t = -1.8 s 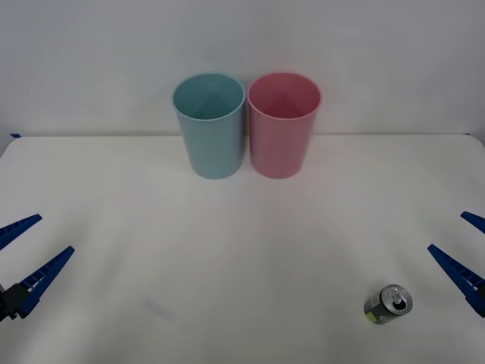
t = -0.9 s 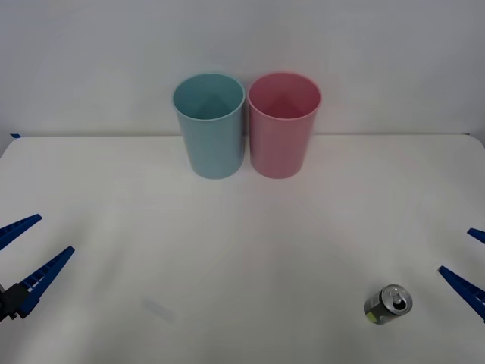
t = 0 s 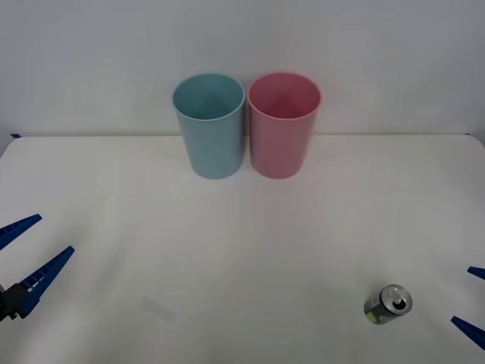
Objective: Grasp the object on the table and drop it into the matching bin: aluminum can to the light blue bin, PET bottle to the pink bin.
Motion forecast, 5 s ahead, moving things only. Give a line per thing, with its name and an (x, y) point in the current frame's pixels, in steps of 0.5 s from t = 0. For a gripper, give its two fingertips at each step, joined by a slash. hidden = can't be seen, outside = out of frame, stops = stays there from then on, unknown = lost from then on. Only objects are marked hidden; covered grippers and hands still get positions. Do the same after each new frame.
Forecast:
black aluminum can: (388, 304) (388, 304) (388, 304) (388, 304) (388, 304) (388, 304) (388, 304) (391, 303) (391, 297) (395, 283) (388, 263)
robot's right gripper: (457, 318)/(471, 273) (453, 334)/(467, 285) (434, 345)/(447, 297) (405, 337)/(424, 294) (382, 329)/(402, 288) (365, 320)/(387, 281) (363, 316)/(384, 281) (372, 300)/(376, 295) (373, 292)/(375, 289) (379, 278)/(381, 275) (368, 256)/(370, 253)

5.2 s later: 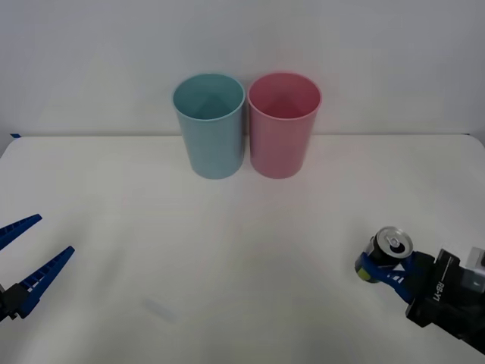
black aluminum can: (384, 255) (367, 222) (345, 185) (320, 139) (290, 96) (253, 63) (222, 48) (211, 62) (212, 90) (212, 116) (210, 130)
robot's right gripper: (364, 248)/(366, 244) (350, 218)/(352, 214) (324, 180)/(326, 177) (299, 133)/(302, 129) (271, 90)/(274, 87) (239, 55)/(242, 53) (204, 41)/(208, 40) (193, 35)/(197, 34) (191, 37)/(196, 35) (174, 41)/(214, 29) (182, 43)/(226, 27)

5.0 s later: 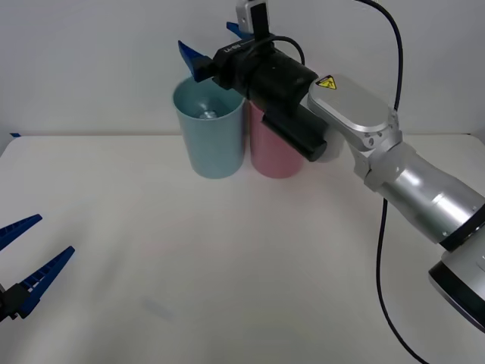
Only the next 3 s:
robot's right gripper: (182, 43)/(226, 27) (217, 72)/(258, 48) (263, 113)/(302, 83) (309, 155)/(342, 120) (350, 196)/(380, 155) (391, 227)/(421, 186) (419, 250)/(446, 210)

